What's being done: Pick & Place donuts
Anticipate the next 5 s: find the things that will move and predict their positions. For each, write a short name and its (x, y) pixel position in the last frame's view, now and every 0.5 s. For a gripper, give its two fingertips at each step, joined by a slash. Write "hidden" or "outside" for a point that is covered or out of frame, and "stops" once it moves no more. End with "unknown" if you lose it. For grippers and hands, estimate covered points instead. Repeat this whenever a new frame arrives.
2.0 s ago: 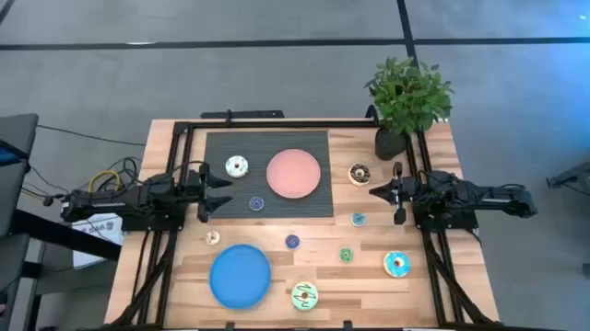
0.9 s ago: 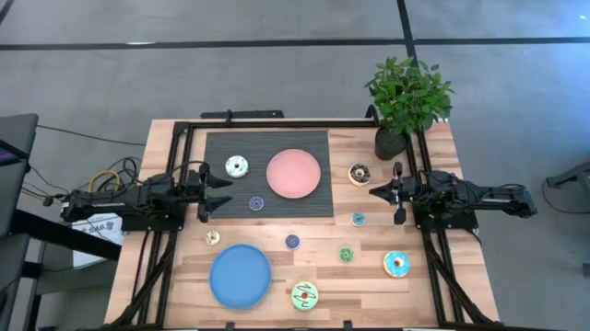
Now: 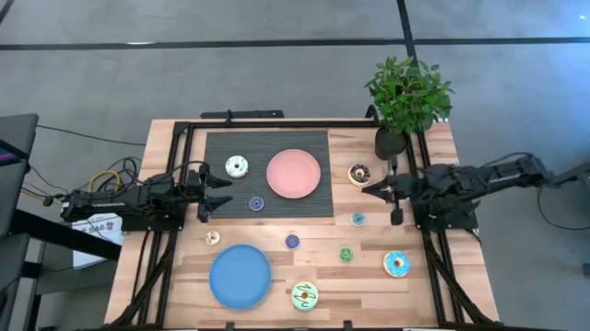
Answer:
robot's right gripper: (360, 192)/(360, 192) (347, 211)/(347, 211) (349, 237)/(352, 232) (347, 253)/(358, 238) (342, 262)/(353, 244) (345, 262)/(354, 246) (343, 263)/(352, 248) (343, 263)/(351, 249) (344, 261)/(349, 252) (335, 266)/(340, 256) (307, 256)/(312, 245)

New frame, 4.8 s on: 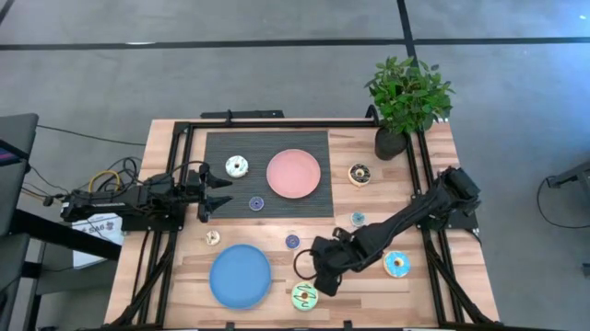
robot's right gripper: (317, 268)/(322, 257) (298, 223)/(304, 214) (297, 176)/(307, 171) (298, 172)/(309, 168) (297, 167)/(309, 163) (306, 179)/(315, 171) (335, 234)/(336, 231) (357, 262)/(357, 260) (355, 260)/(355, 260) (349, 250)/(349, 250) (344, 243)/(344, 243)

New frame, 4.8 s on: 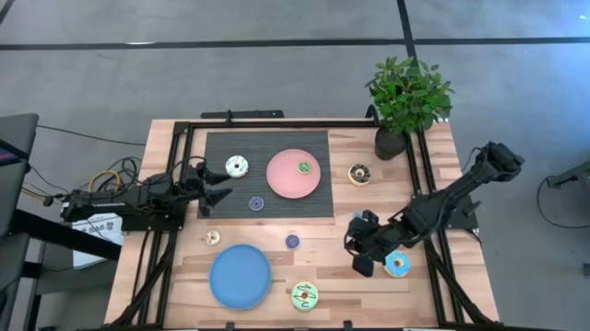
robot's left gripper: (232, 177)/(233, 189) (230, 174)/(233, 185) (232, 178)/(233, 189) (229, 172)/(231, 180) (231, 159)/(238, 166) (218, 159)/(230, 163) (226, 157)/(236, 162) (227, 158)/(236, 164) (230, 160)/(241, 167) stops
robot's right gripper: (345, 247)/(345, 247) (342, 240)/(342, 240) (338, 238)/(338, 238) (345, 230)/(345, 230) (362, 222)/(362, 222) (370, 216)/(370, 216) stops

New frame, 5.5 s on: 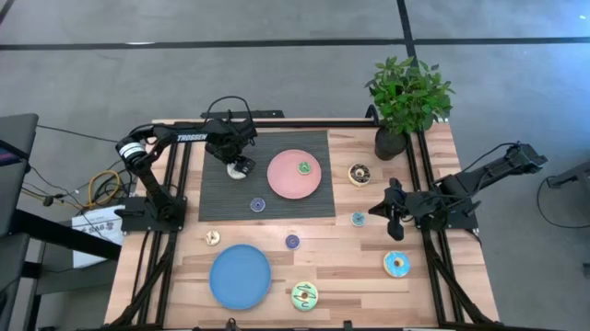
large white donut: (238, 168) (237, 168) (235, 169) (236, 171) (241, 179) (246, 230) (236, 274) (234, 277) (231, 280) stops
robot's left gripper: (230, 162)/(239, 168) (230, 163)/(237, 168) (228, 165)/(235, 169) (227, 165)/(234, 169) (236, 171)/(244, 175) (238, 233)/(246, 238) (226, 270)/(234, 276) (219, 276)/(226, 283) (218, 275)/(226, 284) (214, 275)/(225, 286) (235, 236)/(245, 248)

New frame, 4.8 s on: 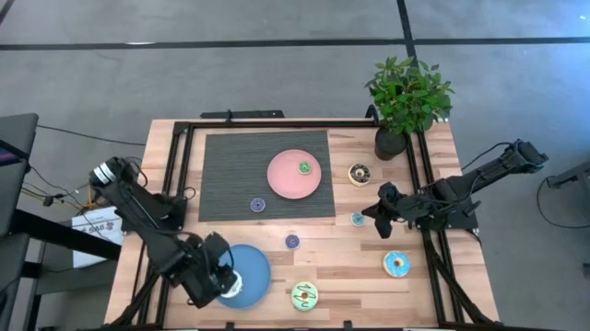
robot's left gripper: (221, 255)/(232, 267) (261, 218)/(264, 224) (276, 203)/(277, 203) (271, 202)/(271, 202) (237, 196)/(237, 196) (232, 191)/(232, 191) stops
robot's right gripper: (362, 213)/(362, 213) (362, 213)/(362, 213) (360, 210)/(360, 210) (345, 204)/(345, 204) (350, 207)/(353, 205) (349, 224)/(363, 214) (352, 225)/(366, 215) (351, 224)/(363, 217) (347, 218)/(357, 213) (291, 176)/(299, 169) (285, 166)/(294, 158)

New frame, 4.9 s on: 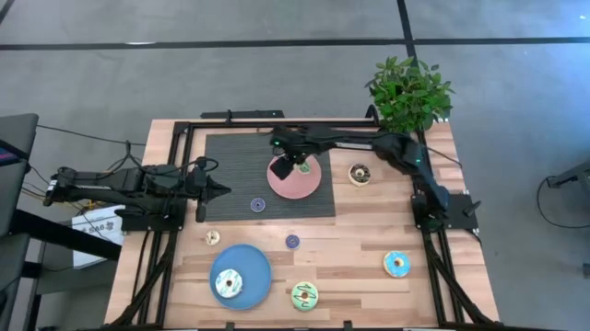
robot's left gripper: (232, 190)/(232, 190) (231, 190)/(231, 190) (231, 188)/(231, 188) (231, 188)/(231, 188) (233, 184)/(233, 184) (241, 182)/(244, 192) (248, 184)/(253, 196) (258, 191)/(266, 200) (260, 197)/(269, 206) stops
robot's right gripper: (285, 166)/(294, 158) (288, 162)/(297, 154) (289, 162)/(298, 154) (289, 160)/(299, 151) (297, 166)/(301, 156) (338, 205)/(338, 205) (365, 226)/(365, 226) stops

